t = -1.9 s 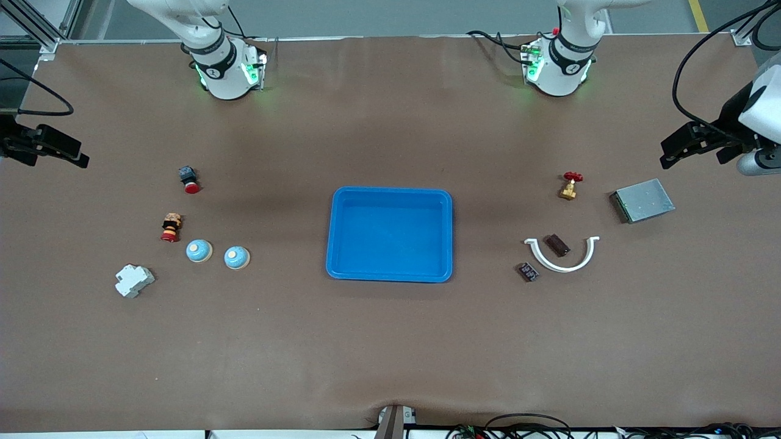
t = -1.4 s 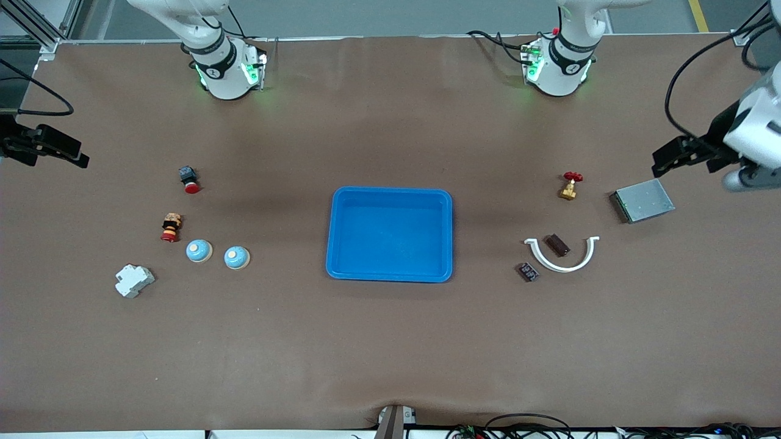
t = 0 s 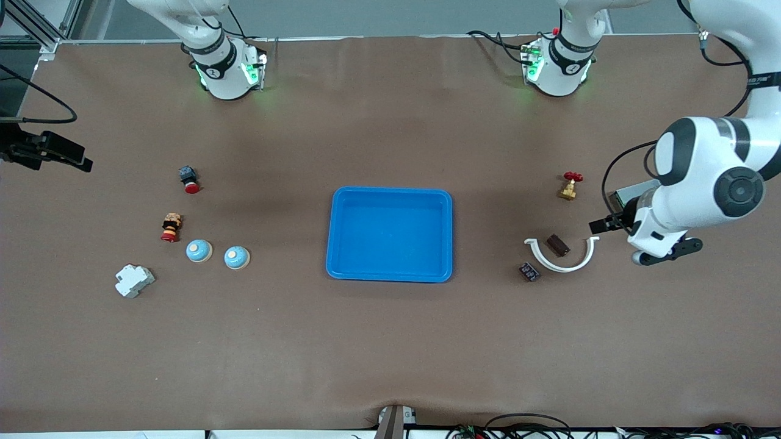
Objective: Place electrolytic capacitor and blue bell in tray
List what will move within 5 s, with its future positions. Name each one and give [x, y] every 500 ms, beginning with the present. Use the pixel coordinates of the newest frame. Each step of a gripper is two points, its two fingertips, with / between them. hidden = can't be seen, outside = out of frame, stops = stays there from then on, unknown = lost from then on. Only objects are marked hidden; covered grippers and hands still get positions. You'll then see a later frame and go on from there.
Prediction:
dark brown cylindrical capacitor: [556, 245] [556, 245] [556, 245] [556, 245] [556, 245] [558, 246] [541, 246] [487, 244] [430, 236] [420, 229] [416, 224]
robot's left gripper: [594, 227]/[629, 217] [562, 249]/[591, 233] [552, 249]/[571, 237] [551, 247]/[568, 236] [553, 244]/[561, 239] [557, 250]/[565, 245] [540, 251]/[548, 245] [486, 246]/[494, 239] [430, 234]/[438, 227] [421, 224]/[427, 217] [417, 220]/[425, 212]
robot's right gripper: [43, 166]/[90, 167] [57, 186]/[102, 187] [122, 212]/[163, 216] [157, 228]/[194, 231] [179, 236]/[214, 237] [204, 249]/[237, 249] [218, 250]/[250, 247] [211, 254]/[243, 249] [216, 257]/[247, 251] [218, 257]/[249, 252] [223, 259]/[248, 255]

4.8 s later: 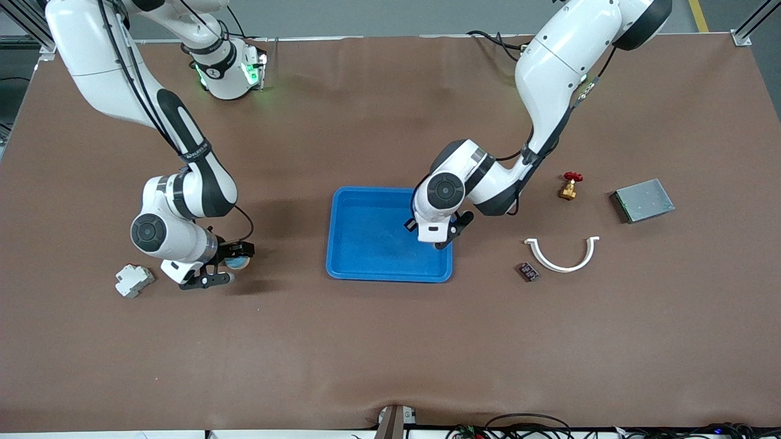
black electrolytic capacitor: [527, 272] [527, 272] [527, 272] [527, 272] [527, 272] [527, 273] [526, 276] [525, 280] [492, 272] [455, 262] [430, 259]
light blue bell: [237, 257] [236, 257] [235, 257] [249, 248] [283, 232] [317, 221] [340, 219] [354, 217] stops
robot's left gripper: [416, 219]/[423, 212] [417, 228]/[432, 211] [429, 248]/[449, 223] [493, 272]/[513, 244] [535, 282]/[554, 258] [530, 281]/[547, 263] [524, 277]/[538, 265] [526, 279]/[535, 272] [499, 274]/[507, 265] [453, 258]/[460, 249] [427, 256]/[432, 246]
robot's right gripper: [219, 259]/[249, 254] [225, 261]/[245, 256] [223, 262]/[244, 257] [230, 252]/[251, 249] [269, 230]/[291, 232] [311, 211]/[333, 215] [328, 214]/[349, 219] [341, 212]/[362, 216] [345, 212]/[365, 216] [346, 212]/[367, 216] [346, 208]/[376, 213]

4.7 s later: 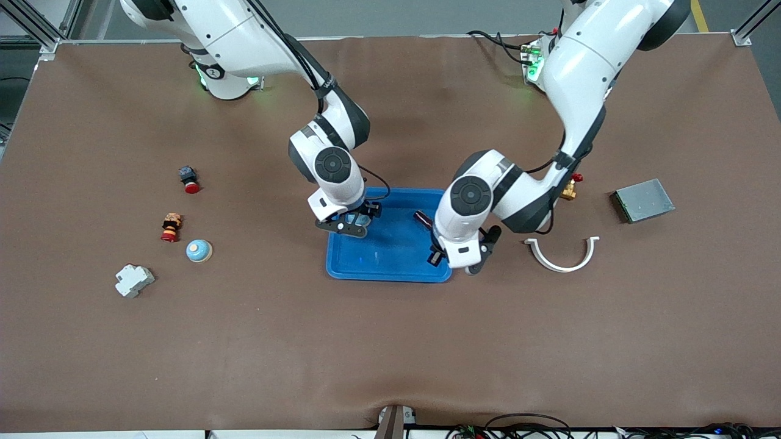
robot's left gripper: [436, 256]/[442, 246] [426, 258]/[431, 248] [423, 267]/[434, 244] [446, 272]/[465, 242] [529, 273]/[548, 238] [601, 241]/[634, 212] [644, 233]/[684, 213] [643, 227]/[685, 207] [654, 205]/[702, 193] [669, 185]/[720, 177] [667, 173]/[720, 171]
robot's right gripper: [345, 210]/[371, 215] [342, 204]/[374, 210] [297, 191]/[334, 192] [222, 186]/[260, 178] [193, 204]/[229, 189] [164, 227]/[196, 207] [177, 245]/[205, 225] [182, 252]/[209, 231] stops

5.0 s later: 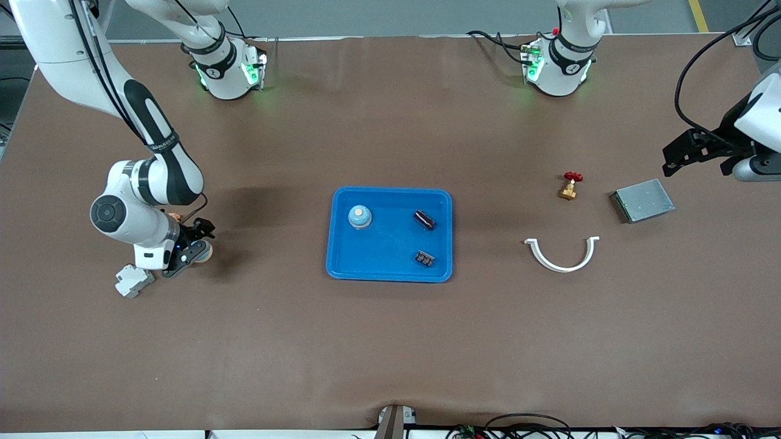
light blue bell: [199, 250] [199, 250] [198, 249] [204, 248] [241, 243] [279, 238] [306, 240] [331, 243] [355, 245] stops
robot's right gripper: [185, 257]/[210, 236] [189, 257]/[209, 241] [190, 257]/[207, 243] [189, 253]/[207, 240] [225, 242]/[246, 234] [268, 236]/[290, 233] [309, 237]/[331, 239] [336, 237]/[358, 240] [346, 240]/[367, 244] stops

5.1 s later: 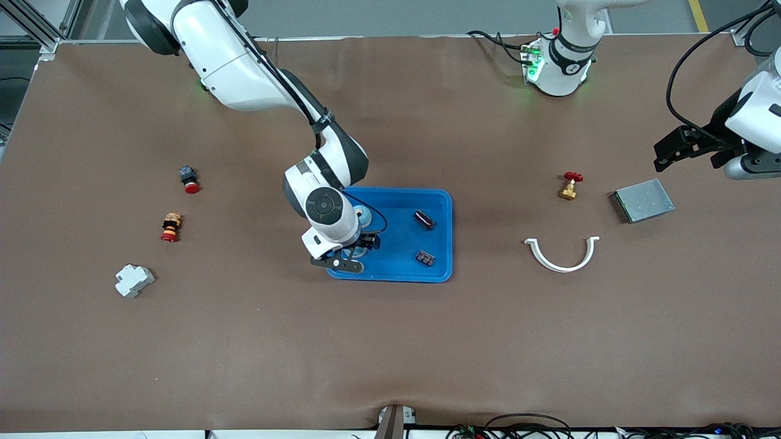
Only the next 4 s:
robot's right gripper: [340, 241]/[370, 246] [325, 233]/[358, 237] [298, 204]/[335, 205] [227, 167]/[268, 164] [132, 151]/[176, 149] [50, 157]/[98, 157] [15, 158]/[67, 160] [22, 162]/[74, 163] [23, 162]/[74, 163]

